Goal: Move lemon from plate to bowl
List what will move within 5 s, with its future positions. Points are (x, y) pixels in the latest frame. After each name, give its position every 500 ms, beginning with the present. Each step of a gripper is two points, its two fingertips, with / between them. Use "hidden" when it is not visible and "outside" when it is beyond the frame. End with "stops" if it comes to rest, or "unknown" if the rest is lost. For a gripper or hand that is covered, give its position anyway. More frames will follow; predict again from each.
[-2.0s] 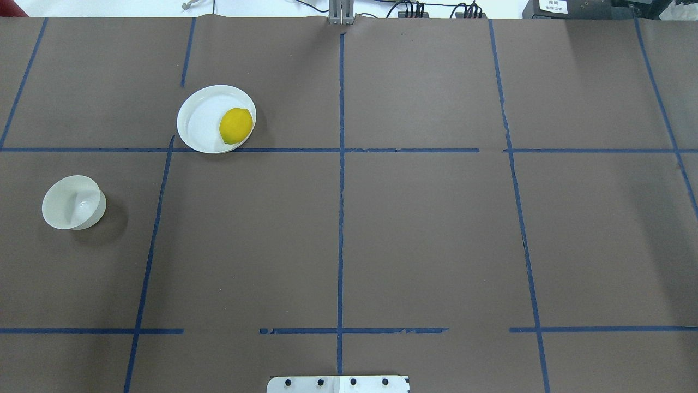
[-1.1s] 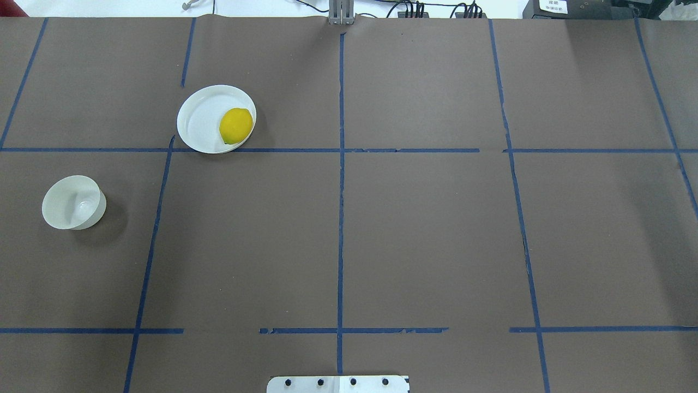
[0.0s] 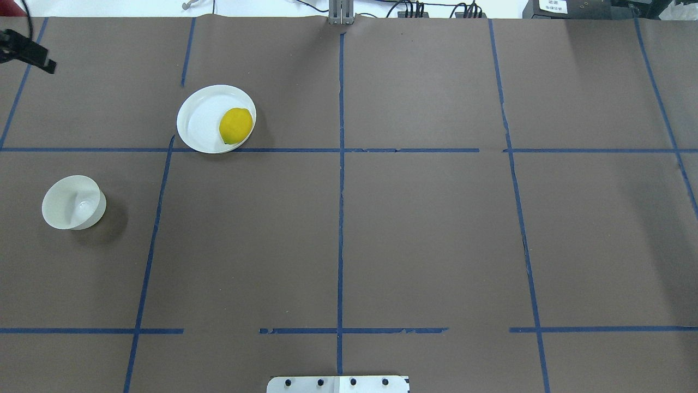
yellow lemon: (236, 126) (236, 126) (236, 126) (236, 126) (236, 126) (236, 126) (232, 120) (204, 97) (144, 94) (65, 135) (46, 178)
robot's left gripper: (52, 59)/(97, 67) (150, 69)/(192, 72) (194, 92)/(232, 93) (214, 114)/(250, 116) (217, 120)/(252, 122) (219, 129)/(254, 132) (223, 126)/(250, 128) (190, 93)/(219, 92) (109, 90)/(144, 85) (33, 141)/(71, 135) (34, 184)/(69, 176)

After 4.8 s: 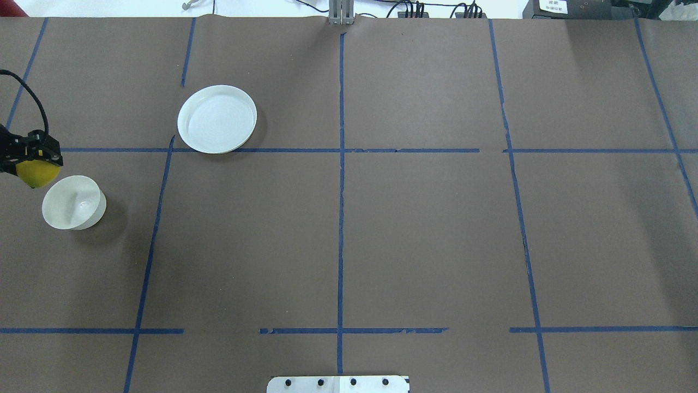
yellow lemon: (38, 170) (55, 188) (65, 200) (74, 203) stops
robot's left gripper: (22, 166)/(58, 158) (47, 197)/(80, 189) (51, 205)/(83, 197) (47, 204)/(89, 195) (4, 176)/(50, 176) outside outside outside outside stops

